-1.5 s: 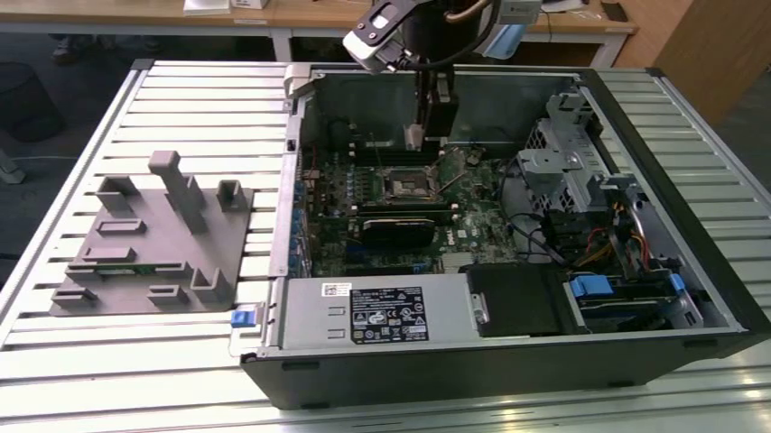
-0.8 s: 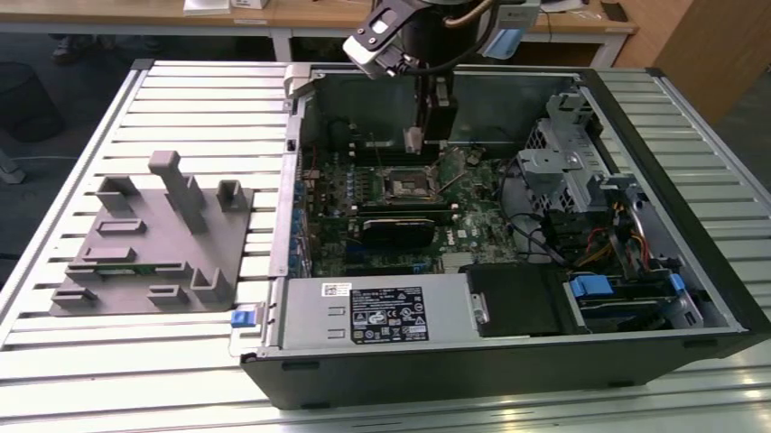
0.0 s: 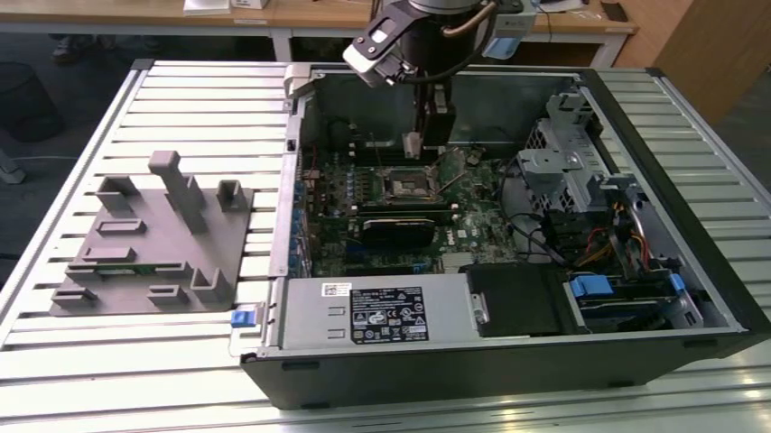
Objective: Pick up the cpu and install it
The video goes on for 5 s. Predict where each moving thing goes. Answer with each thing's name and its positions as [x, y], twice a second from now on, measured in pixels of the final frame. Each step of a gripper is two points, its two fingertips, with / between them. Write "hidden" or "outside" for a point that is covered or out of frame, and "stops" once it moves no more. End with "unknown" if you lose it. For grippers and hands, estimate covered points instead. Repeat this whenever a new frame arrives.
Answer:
silver square CPU chip: [422, 146] [421, 149] [421, 152] [420, 155] [419, 159] [418, 162] [417, 165] stops
gripper: [426, 169]/[422, 145] [424, 172]/[421, 148] [424, 175]/[419, 152] [424, 178]/[418, 155] [423, 182]/[418, 159] [423, 184]/[417, 161] [422, 187]/[417, 164] stops

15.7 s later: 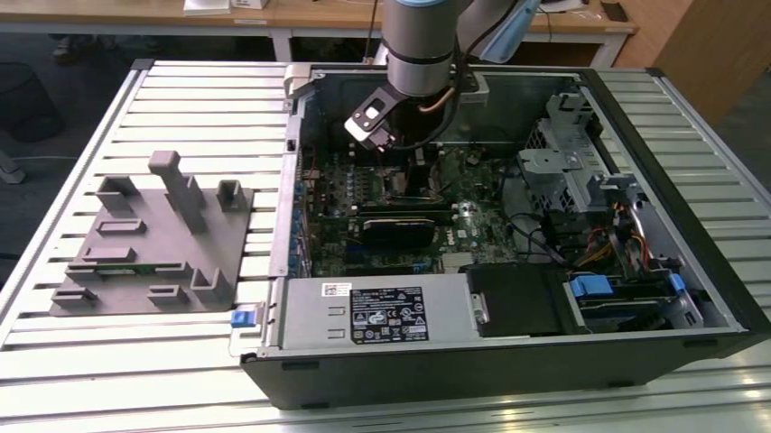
gripper: [412, 199]/[408, 175] [412, 198]/[408, 174] [412, 194]/[408, 172] [411, 189]/[409, 177] [411, 183]/[410, 181] [411, 180]/[411, 179] [411, 177]/[411, 177] [412, 175]/[412, 175] [412, 172]/[412, 172] [412, 169]/[412, 169] [413, 164]/[413, 164]

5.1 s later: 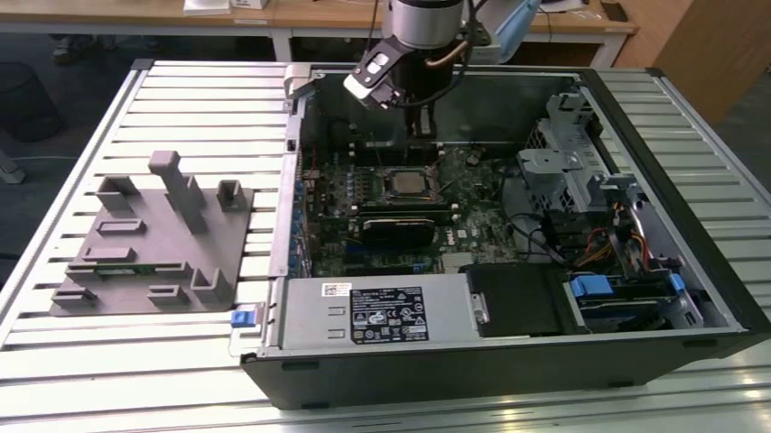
gripper: [413, 162]/[413, 162] [415, 152]/[415, 152] [415, 154]/[415, 154] [417, 158]/[417, 157] [426, 158]/[425, 157] [434, 158]/[434, 158] [441, 158]/[441, 158] [443, 159]/[443, 159] [452, 160]/[452, 160] [457, 162]/[457, 161] [461, 162]/[461, 162]

